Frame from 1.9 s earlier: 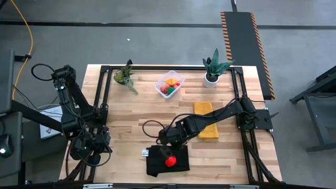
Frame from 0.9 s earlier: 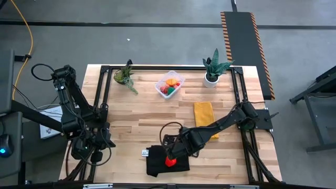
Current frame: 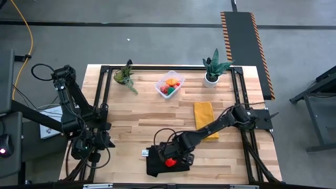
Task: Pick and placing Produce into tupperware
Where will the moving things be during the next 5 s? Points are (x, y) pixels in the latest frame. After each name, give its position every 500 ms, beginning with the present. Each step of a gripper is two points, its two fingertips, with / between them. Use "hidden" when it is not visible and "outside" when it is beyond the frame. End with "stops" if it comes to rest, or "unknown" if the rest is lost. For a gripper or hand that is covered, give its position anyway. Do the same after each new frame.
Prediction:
robot's right gripper: (167, 157)/(177, 161) (164, 157)/(174, 161) (160, 159)/(170, 162) (163, 160)/(173, 163) (161, 162)/(175, 168) (156, 159)/(169, 167) (158, 159)/(171, 167) (165, 158)/(178, 165) (162, 160)/(175, 167) (163, 157)/(176, 164) (165, 157)/(175, 163)

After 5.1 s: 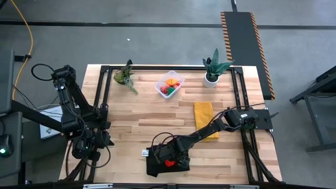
red toy strawberry: (171, 161) (171, 161) (170, 161) (169, 162) (168, 161) (163, 157) (153, 142) (153, 113) (165, 79) (172, 69) (173, 71)
robot's left gripper: (114, 145)/(114, 145) (114, 145)/(114, 145) (114, 145)/(114, 145) (114, 145)/(114, 145) (114, 145)/(114, 145) (114, 145)/(114, 145) (114, 146)/(114, 146) (120, 148)/(120, 148) (128, 117)/(128, 117) (137, 102)/(137, 102) (141, 96)/(141, 96)
robot's right gripper: (165, 158)/(175, 163) (166, 159)/(174, 164) (166, 159)/(174, 163) (164, 160)/(173, 165) (164, 160)/(173, 164) (159, 156)/(168, 160) (147, 143)/(155, 144) (147, 120)/(151, 116) (162, 81)/(167, 77) (170, 67)/(175, 63) (167, 73)/(172, 69)

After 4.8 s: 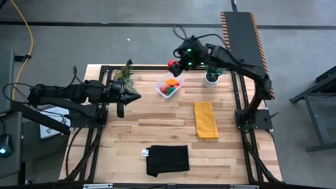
red toy strawberry: (174, 66) (170, 78) (168, 85) (167, 87) (167, 89) stops
robot's left gripper: (141, 96)/(141, 96) (141, 97)/(141, 97) (141, 98)/(141, 98) (139, 100)/(139, 100) (131, 97)/(131, 97) (126, 98)/(126, 98) (124, 100)/(124, 100) (129, 104)/(129, 104) (130, 103)/(130, 103) (134, 107)/(134, 107) (131, 108)/(131, 108)
robot's right gripper: (169, 69)/(175, 65) (166, 78)/(172, 74) (166, 83)/(172, 80) (165, 85)/(171, 82) (163, 86)/(171, 81) (162, 68)/(170, 65) (193, 73)/(194, 73) (208, 93)/(208, 93) (219, 98)/(219, 98) (222, 96)/(222, 96) (223, 94)/(223, 94)

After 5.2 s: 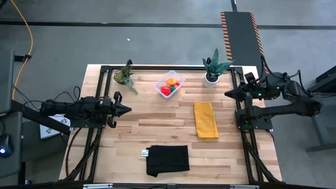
robot's right gripper: (223, 94)/(223, 94) (234, 89)/(234, 89) (246, 88)/(246, 88) (241, 89)/(241, 89) (236, 91)/(236, 91) (220, 98)/(220, 98) (210, 106)/(210, 106) stops

